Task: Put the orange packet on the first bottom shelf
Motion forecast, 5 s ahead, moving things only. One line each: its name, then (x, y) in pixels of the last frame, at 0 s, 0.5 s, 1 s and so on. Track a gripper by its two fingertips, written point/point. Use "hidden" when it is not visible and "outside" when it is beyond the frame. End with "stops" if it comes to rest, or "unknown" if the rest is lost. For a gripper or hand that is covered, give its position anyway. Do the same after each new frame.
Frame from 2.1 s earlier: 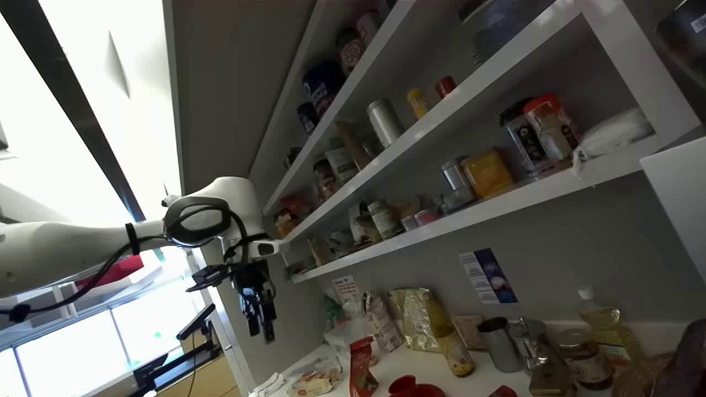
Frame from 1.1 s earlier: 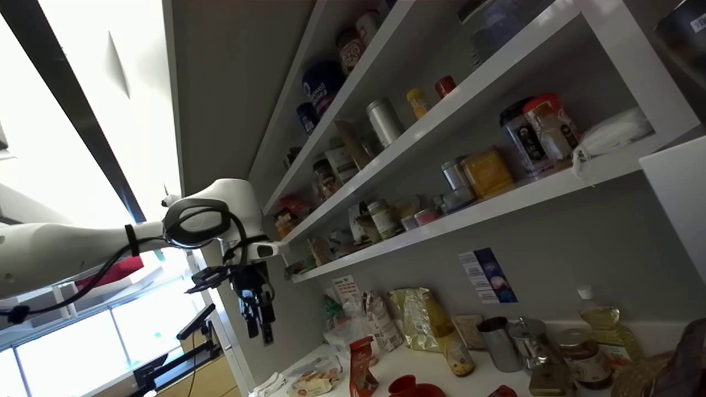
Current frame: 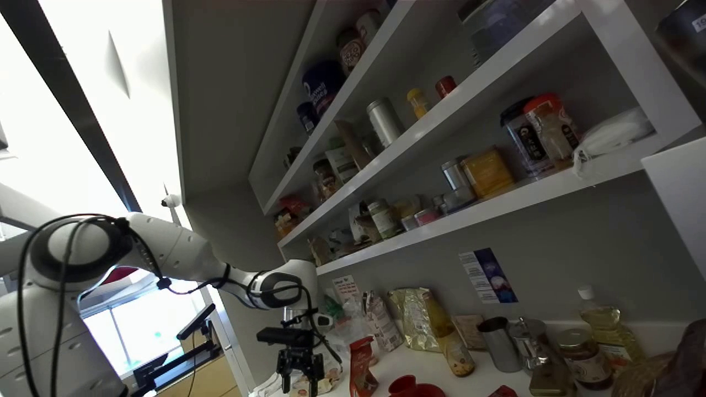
gripper: outside/(288, 394) outside/(315, 395) (357, 383)/(336, 385) (348, 375)/(330, 379) (355, 372)/(338, 379) (342, 378)/(324, 384) (333, 387)/(315, 391) (341, 388)/(323, 392) (348, 393)/(330, 396) (347, 390)/(329, 391) (351, 383)/(332, 385)

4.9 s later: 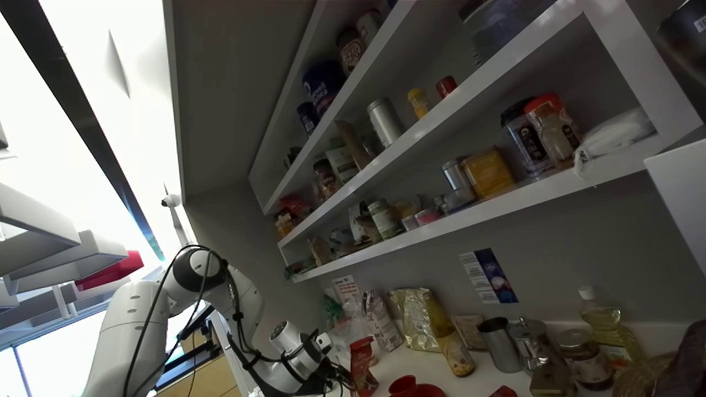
orange Tim Hortons coffee packet: (362, 368) (362, 368) (364, 367) (372, 365) (371, 365) (351, 357) (329, 341) (327, 315) (338, 299) (373, 278) (407, 249)
gripper: (350, 385)/(331, 387) (358, 377)/(338, 380) (363, 376)/(351, 377) (364, 373)/(364, 373) (364, 373)/(363, 373) (343, 366)/(342, 366) (320, 349)/(319, 349) (317, 326)/(317, 327) (327, 310)/(326, 310) (356, 294)/(356, 294) (391, 266)/(390, 266)

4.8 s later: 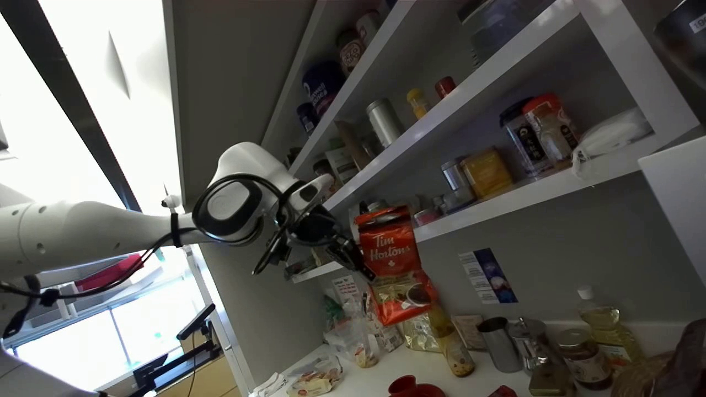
orange Tim Hortons coffee packet: (395, 266) (424, 224) (451, 184) (458, 152) (473, 150) (484, 151) (485, 151) (482, 153) stops
gripper: (377, 280)/(376, 280) (413, 243)/(413, 244) (435, 195)/(435, 196) (441, 166)/(441, 166) (463, 166)/(462, 167) (468, 166)/(468, 166) (472, 172)/(463, 180) (453, 149)/(433, 169) (413, 149)/(395, 172) (387, 173)/(373, 193) (371, 217)/(361, 234)

